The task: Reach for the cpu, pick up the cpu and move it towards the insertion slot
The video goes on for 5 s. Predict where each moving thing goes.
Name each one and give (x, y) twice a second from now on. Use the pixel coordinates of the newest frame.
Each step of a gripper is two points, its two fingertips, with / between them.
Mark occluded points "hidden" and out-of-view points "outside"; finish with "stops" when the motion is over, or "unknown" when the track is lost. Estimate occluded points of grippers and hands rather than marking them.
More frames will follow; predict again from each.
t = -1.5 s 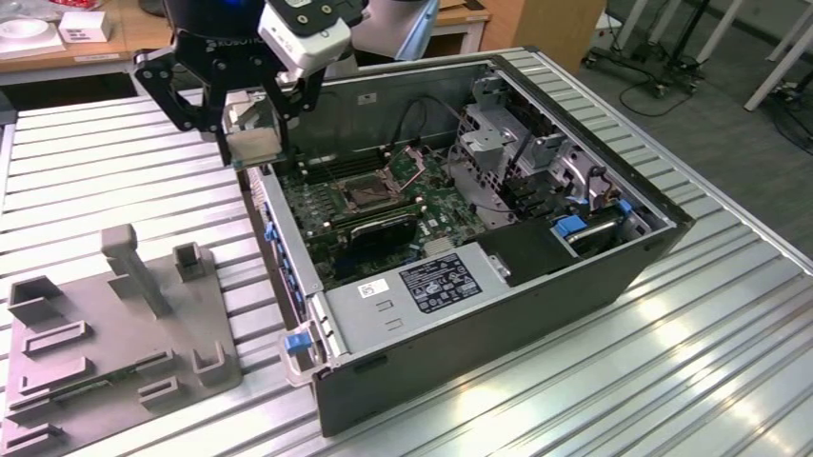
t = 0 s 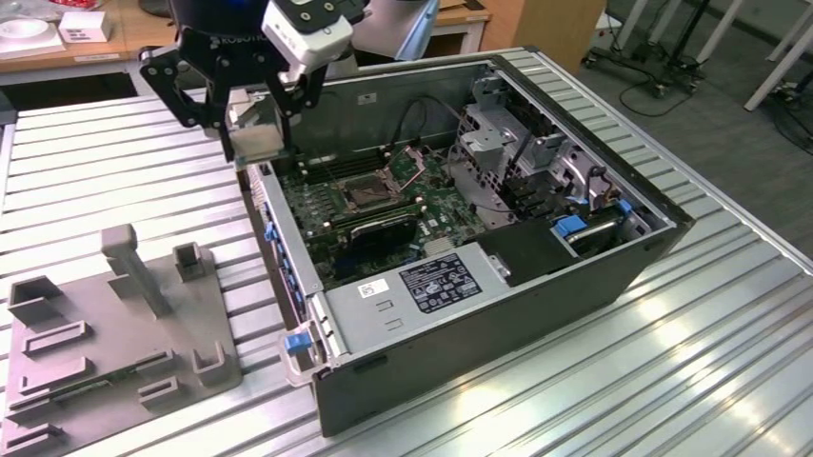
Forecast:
square silver cpu chip: (258, 143) (262, 140) (267, 137) (273, 136) (279, 135) (283, 135) (287, 135) (291, 134) (294, 133) stops
black two-finger gripper: (230, 160)/(288, 147) (235, 157)/(292, 144) (240, 154)/(296, 141) (246, 152)/(302, 141) (252, 152)/(308, 140) (258, 151)/(313, 140) (262, 151)/(316, 140) (266, 151)/(319, 139) (270, 150)/(323, 139) stops

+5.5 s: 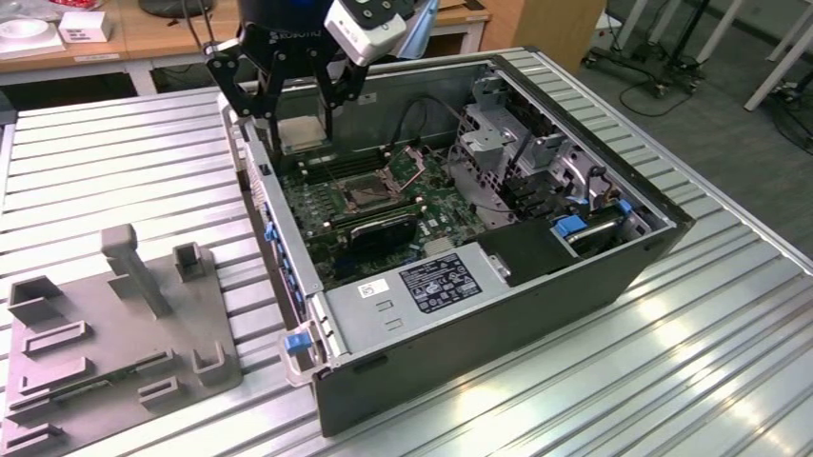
square silver cpu chip: (301, 133) (302, 133) (303, 133) (305, 132) (309, 131) (314, 131) (323, 127) (330, 123) (336, 120) stops
black two-finger gripper: (277, 149)/(329, 137) (278, 149)/(330, 137) (279, 149)/(331, 137) (281, 149)/(333, 137) (285, 147)/(337, 136) (290, 146)/(342, 135) (299, 141)/(349, 131) (307, 138)/(357, 128) (313, 135)/(362, 125) stops

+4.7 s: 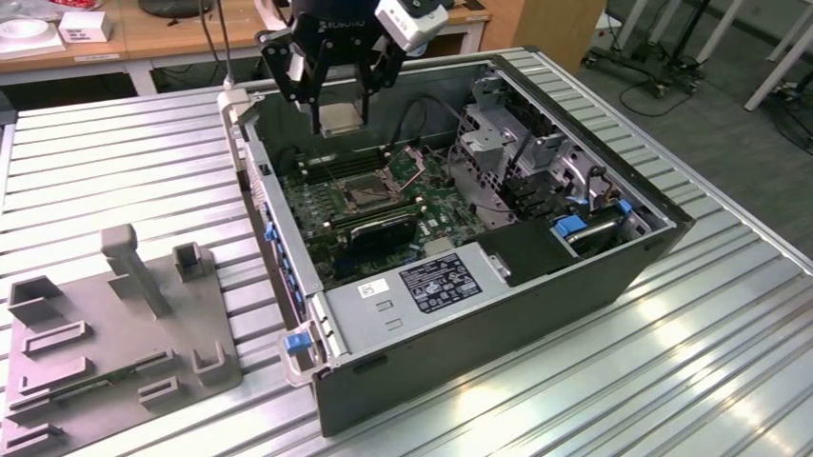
square silver cpu chip: (339, 118) (339, 118) (341, 118) (348, 117) (357, 116) (366, 114) (376, 112) (385, 110) (392, 109) stops
black two-finger gripper: (316, 133)/(365, 123) (316, 133)/(365, 123) (318, 133)/(366, 123) (325, 131)/(373, 121) (334, 129)/(382, 119) (344, 128)/(390, 118) (354, 126)/(399, 116) (363, 124)/(408, 114) (370, 123)/(414, 113) stops

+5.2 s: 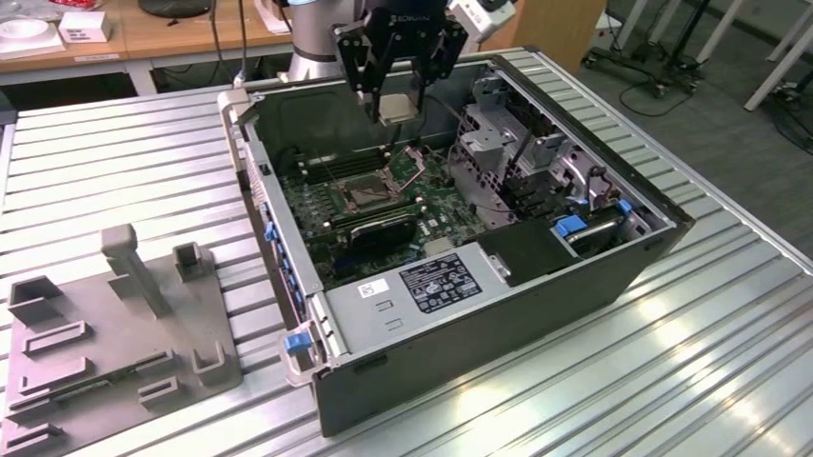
square silver cpu chip: (396, 109) (396, 108) (394, 106) (392, 103) (389, 100) (386, 96) (384, 93) (387, 89) (387, 86) stops
black two-finger gripper: (375, 122)/(419, 113) (374, 121)/(418, 111) (373, 120)/(417, 109) (371, 117)/(415, 107) (369, 114)/(412, 104) (366, 109)/(408, 100) (363, 105)/(405, 96) (366, 102)/(408, 93) (367, 99)/(407, 90) stops

